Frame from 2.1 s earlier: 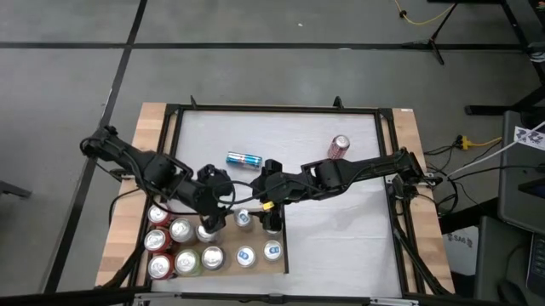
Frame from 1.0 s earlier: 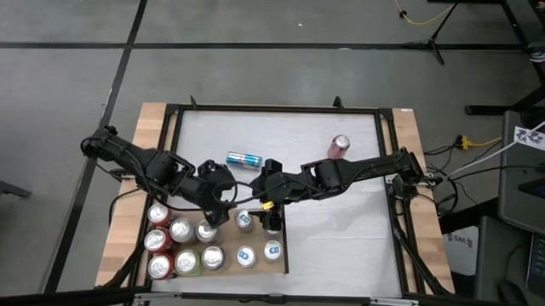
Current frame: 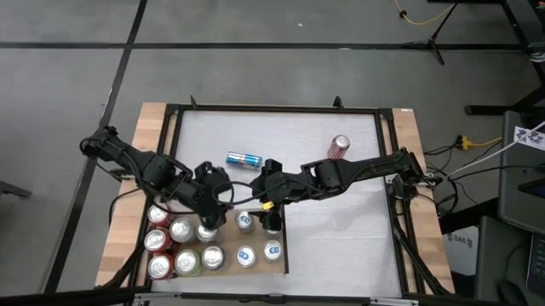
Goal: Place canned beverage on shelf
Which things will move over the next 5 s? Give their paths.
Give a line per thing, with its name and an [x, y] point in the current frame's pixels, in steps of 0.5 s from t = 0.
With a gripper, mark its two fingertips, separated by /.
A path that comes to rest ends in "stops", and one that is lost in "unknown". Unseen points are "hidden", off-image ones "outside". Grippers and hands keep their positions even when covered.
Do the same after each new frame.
robot's left gripper: [229, 191]/[233, 208] [233, 187]/[238, 203] [234, 188]/[239, 204] [233, 193]/[237, 210] [234, 204]/[236, 221] [233, 193]/[237, 210] [236, 189]/[240, 206] [238, 194]/[242, 211] [244, 189]/[247, 206] [245, 198]/[245, 215] [244, 203]/[243, 221]
robot's right gripper: [249, 212]/[251, 185] [248, 212]/[250, 184] [249, 216]/[250, 189] [251, 212]/[253, 185] [251, 211]/[253, 184] [251, 210]/[252, 183] [250, 215]/[251, 186] [249, 216]/[250, 188] [252, 209]/[254, 180] [257, 196]/[262, 166] [258, 196]/[261, 166]

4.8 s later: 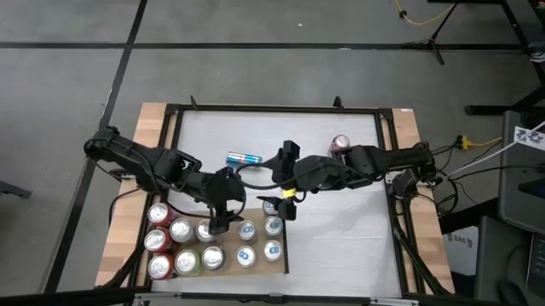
robot's left gripper: [244, 202]/[243, 220] [246, 192]/[246, 209] [248, 167]/[249, 182] [241, 144]/[244, 156] [214, 132]/[224, 139] [209, 136]/[221, 141] [212, 139]/[224, 146] [212, 144]/[223, 151] [211, 150]/[222, 157] [214, 151]/[226, 158] [219, 152]/[231, 157]
robot's right gripper: [258, 196]/[261, 166] [260, 192]/[265, 162] [277, 174]/[283, 144] [290, 154]/[297, 130] [283, 149]/[286, 130] [277, 154]/[280, 136] [275, 158]/[277, 140] [274, 158]/[276, 140] [269, 152]/[272, 134] [266, 158]/[270, 141] [266, 159]/[270, 143]

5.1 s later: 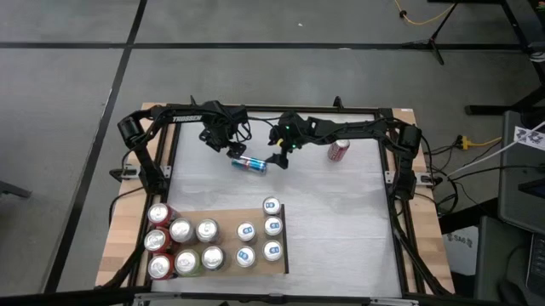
blue and silver slim can: [249, 164] [251, 167] [252, 167] [253, 167] [252, 166] [250, 164] [234, 151] [220, 137] [215, 141] stops
robot's left gripper: [220, 153]/[232, 158] [223, 156]/[234, 162] [223, 157]/[234, 162] [223, 157]/[234, 162] [225, 158]/[236, 163] [217, 154]/[228, 160] [206, 140]/[216, 146] [198, 122]/[204, 130] [192, 119]/[194, 131] [194, 125]/[193, 138] [194, 126]/[193, 139]
robot's right gripper: [265, 161]/[269, 145] [258, 167]/[261, 151] [258, 171]/[262, 155] [258, 175]/[263, 158] [261, 174]/[265, 162] [258, 172]/[261, 163] [240, 160]/[243, 150] [228, 146]/[230, 134] [223, 153]/[223, 142] [223, 158]/[222, 148] [220, 154]/[219, 145]

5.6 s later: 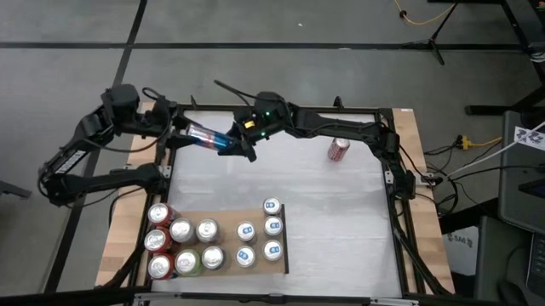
blue and silver slim can: [210, 139] [210, 139] [210, 139] [210, 139] [210, 139] [211, 139] [212, 137] [213, 137] [216, 140] [227, 148] [232, 167]
robot's left gripper: [203, 127]/[201, 140] [206, 130]/[205, 138] [206, 130]/[205, 138] [206, 132]/[203, 144] [206, 132]/[204, 143] [206, 131]/[204, 141] [206, 128]/[205, 139] [206, 128]/[205, 139] [207, 128]/[206, 139] [222, 140]/[220, 149] [235, 159]/[232, 170]
robot's right gripper: [218, 151]/[217, 142] [218, 151]/[217, 143] [218, 151]/[218, 143] [219, 153]/[218, 145] [219, 153]/[218, 145] [219, 153]/[218, 144] [219, 155]/[218, 142] [221, 152]/[219, 140] [234, 146]/[232, 136] [260, 141]/[260, 127] [277, 140]/[278, 125]

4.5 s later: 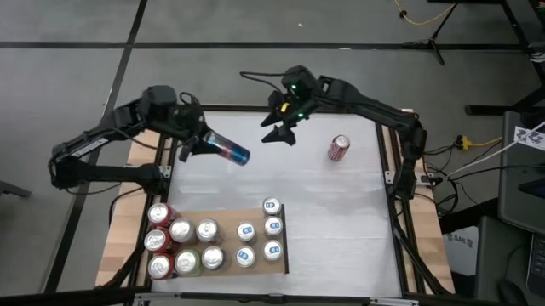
blue and silver slim can: [227, 148] [232, 167] [237, 185] [242, 204] [243, 206] stops
robot's left gripper: [222, 140]/[220, 149] [235, 159]/[232, 170] [237, 183]/[235, 196] [240, 196]/[239, 209] [242, 201]/[240, 215] stops
robot's right gripper: [260, 141]/[260, 127] [277, 140]/[278, 125] [275, 150]/[275, 134] [275, 154]/[275, 136] stops

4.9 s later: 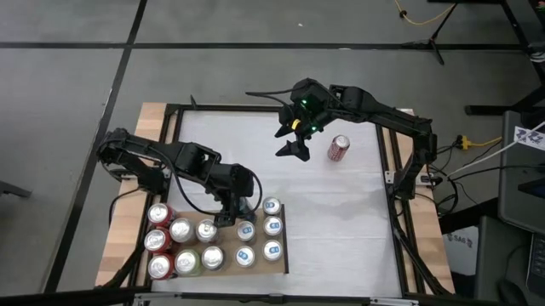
robot's left gripper: [245, 200]/[243, 216] [245, 199]/[243, 218] [245, 202]/[244, 221] [250, 202]/[249, 221] [252, 201]/[251, 219] [253, 180]/[252, 198] [247, 143]/[248, 160] [244, 125]/[248, 140] stops
robot's right gripper: [276, 155]/[276, 138] [276, 155]/[276, 138] [276, 155]/[276, 138] [276, 155]/[276, 138] [276, 153]/[276, 136] [282, 146]/[283, 128] [317, 135]/[322, 116] [333, 128]/[346, 116] [331, 140]/[344, 129] [332, 144]/[345, 133] [330, 146]/[343, 136]

